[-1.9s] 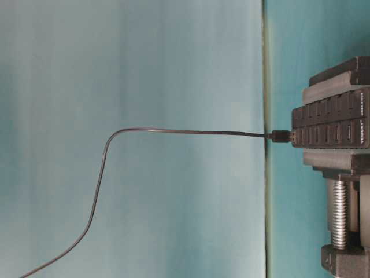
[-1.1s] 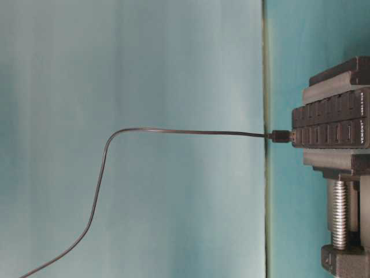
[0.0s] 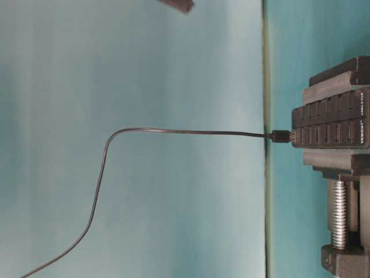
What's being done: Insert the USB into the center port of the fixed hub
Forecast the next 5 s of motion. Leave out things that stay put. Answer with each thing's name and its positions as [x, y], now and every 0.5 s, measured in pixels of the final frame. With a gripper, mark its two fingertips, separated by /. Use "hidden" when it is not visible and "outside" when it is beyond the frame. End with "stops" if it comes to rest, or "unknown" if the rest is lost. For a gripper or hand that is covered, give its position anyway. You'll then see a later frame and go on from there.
black USB plug: [282, 137] [282, 137] [282, 137] [282, 137] [282, 137] [282, 137] [282, 137] [282, 137] [282, 137] [282, 137] [268, 138]
robot's right gripper: [191, 5]/[191, 5] [214, 38]/[214, 38] [232, 75]/[232, 75] [246, 99]/[246, 99] [253, 105]/[251, 105] [270, 118]/[246, 116] [284, 136]/[258, 132] [288, 147]/[263, 141] [281, 147]/[269, 144] [277, 146]/[273, 145] [271, 148]/[267, 147]

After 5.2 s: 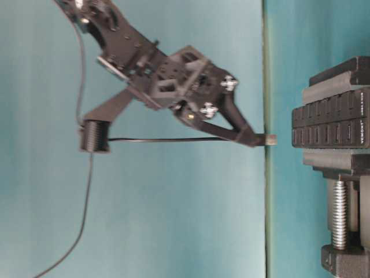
black USB plug: [259, 140] [254, 137] [255, 137] [254, 140] [258, 141] [262, 139] [268, 138] [276, 138] [288, 137] [295, 136] [299, 135]
robot's right gripper: [258, 148]/[255, 147] [247, 145]/[244, 145] [249, 146]/[246, 146] [248, 149]/[245, 149] [253, 149]/[250, 148] [256, 148]/[252, 147] [263, 148]/[259, 148] [266, 148]/[262, 148] [284, 148]/[280, 148] [289, 147]/[285, 146] [294, 147]/[290, 146]

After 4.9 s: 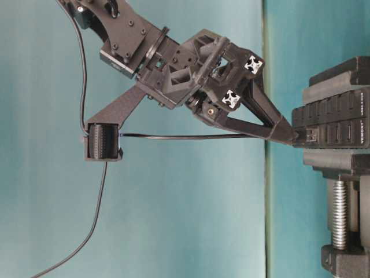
black USB plug: [298, 136] [302, 135] [303, 136] stops
robot's right gripper: [292, 147]/[288, 146] [300, 144]/[296, 144] [305, 142]/[301, 141] [311, 137]/[307, 136] [319, 134]/[315, 134] [320, 134]/[316, 134] [326, 135]/[315, 134] [336, 135]/[306, 131] [335, 132]/[305, 129] [309, 134]/[282, 131] [279, 119]/[256, 118]

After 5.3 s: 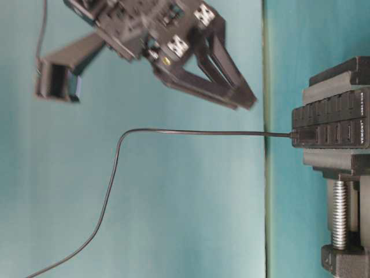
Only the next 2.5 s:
robot's right gripper: [259, 108]/[239, 109] [244, 89]/[227, 93] [237, 80]/[221, 85] [225, 64]/[211, 72] [226, 63]/[212, 72] [222, 58]/[209, 68]

